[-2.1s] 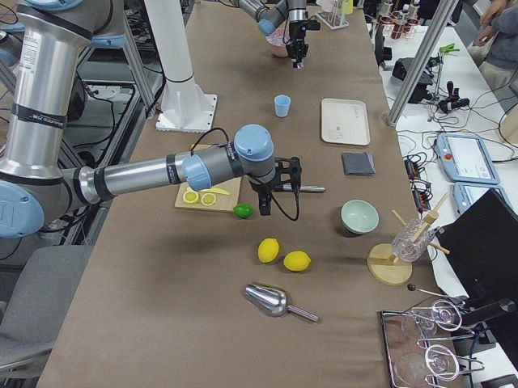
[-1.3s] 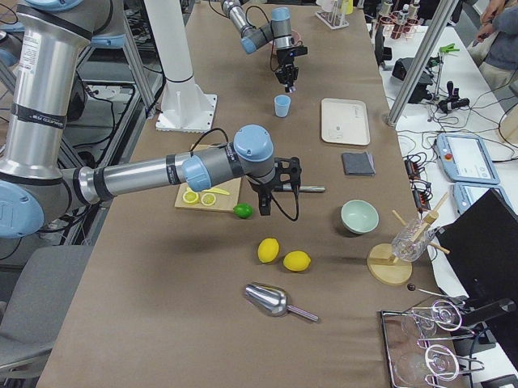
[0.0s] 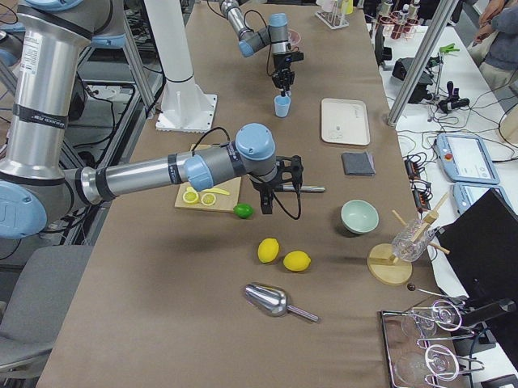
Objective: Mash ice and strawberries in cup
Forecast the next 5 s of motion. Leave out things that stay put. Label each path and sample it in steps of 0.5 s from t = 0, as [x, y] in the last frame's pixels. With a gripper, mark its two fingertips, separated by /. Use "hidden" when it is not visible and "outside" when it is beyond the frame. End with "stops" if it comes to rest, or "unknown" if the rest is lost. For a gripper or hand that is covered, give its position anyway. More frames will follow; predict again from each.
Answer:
robot's left gripper: [287, 97]/[283, 98] [290, 91]/[278, 94] [297, 79]/[286, 83] [311, 56]/[301, 60] [320, 28]/[310, 32] [317, 10]/[307, 13] [312, 2]/[303, 5] outside stops
robot's right gripper: [269, 182]/[270, 209] [269, 182]/[270, 208] [271, 179]/[273, 205] [278, 178]/[282, 203] [292, 166]/[297, 188] [295, 149]/[299, 169] [288, 144]/[291, 162] [284, 140]/[286, 157] [287, 143]/[289, 159] [291, 150]/[293, 165] [295, 148]/[297, 163]

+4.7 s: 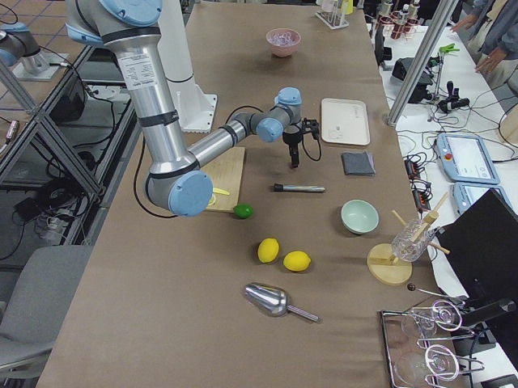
red strawberry: [294, 164] [294, 164] [294, 164] [294, 164] [294, 164] [294, 164] [294, 163] [297, 158] [302, 151] [300, 132] [298, 113]
robot's right gripper: [293, 152]/[296, 167] [296, 145]/[297, 161] [296, 147]/[298, 163] [298, 152]/[300, 168] [298, 155]/[300, 168] [297, 157]/[299, 169] [299, 161]/[299, 165] [301, 159]/[301, 163] [308, 150]/[308, 154] [313, 136]/[313, 139] [312, 111]/[313, 114]

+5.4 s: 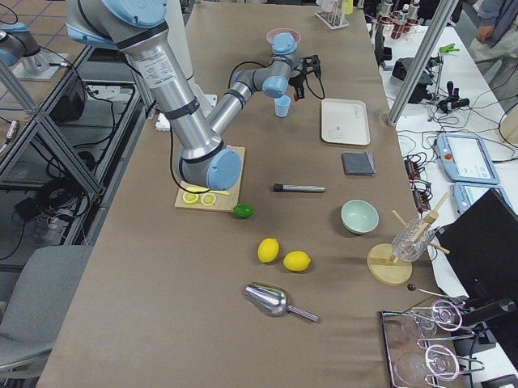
red strawberry: [296, 97] [288, 94] [281, 91] [275, 90] [279, 92] [283, 95] [285, 97] hidden hidden hidden hidden
robot's right gripper: [303, 95]/[303, 99] [291, 88]/[291, 92] [281, 87]/[282, 90] [281, 86]/[281, 89] [285, 89]/[286, 92] [289, 91]/[290, 93] [292, 95]/[293, 99] [288, 86]/[293, 99] [292, 91]/[297, 107] [301, 96]/[303, 115] [301, 98]/[302, 118]

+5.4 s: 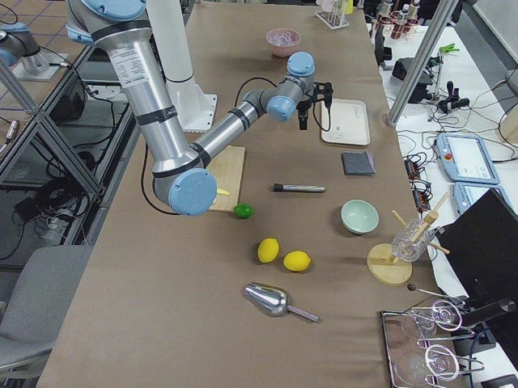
robot's right gripper: [304, 110]/[304, 130] [314, 141]/[317, 159] [317, 162]/[322, 180] [318, 166]/[322, 184] [322, 170]/[327, 187] [322, 170]/[325, 187] [317, 171]/[319, 188] [315, 175]/[317, 192] [315, 179]/[316, 195] stops

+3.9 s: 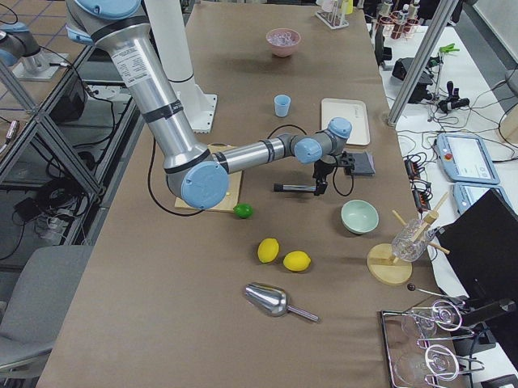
steel muddler with black tip: [299, 188] [299, 188] [299, 188] [299, 188] [299, 188] [302, 185] [306, 182] [311, 170] [316, 139] [322, 108] [317, 91]
robot's right gripper: [315, 179]/[316, 195] [314, 182]/[315, 195] [314, 182]/[315, 196] [315, 182]/[315, 196] [313, 182]/[313, 195] [313, 183]/[313, 194] [316, 185]/[316, 190] [329, 169]/[329, 175] [335, 133]/[336, 138] [336, 97]/[338, 103] [332, 75]/[336, 80]

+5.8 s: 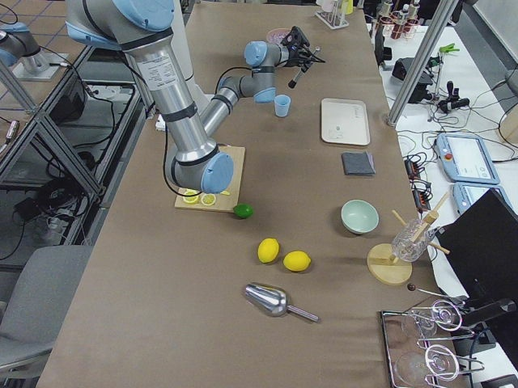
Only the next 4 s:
steel muddler with black tip: [304, 68] [301, 67] [298, 68] [295, 72] [291, 77] [289, 82] [289, 85] [291, 81] [294, 72]
robot's right gripper: [311, 56]/[314, 61] [304, 53]/[307, 57] [304, 56]/[307, 60] [301, 60]/[304, 63] [295, 66]/[298, 70] [293, 71]/[296, 74] [294, 74]/[296, 78] [295, 71]/[298, 74] [297, 61]/[301, 65]

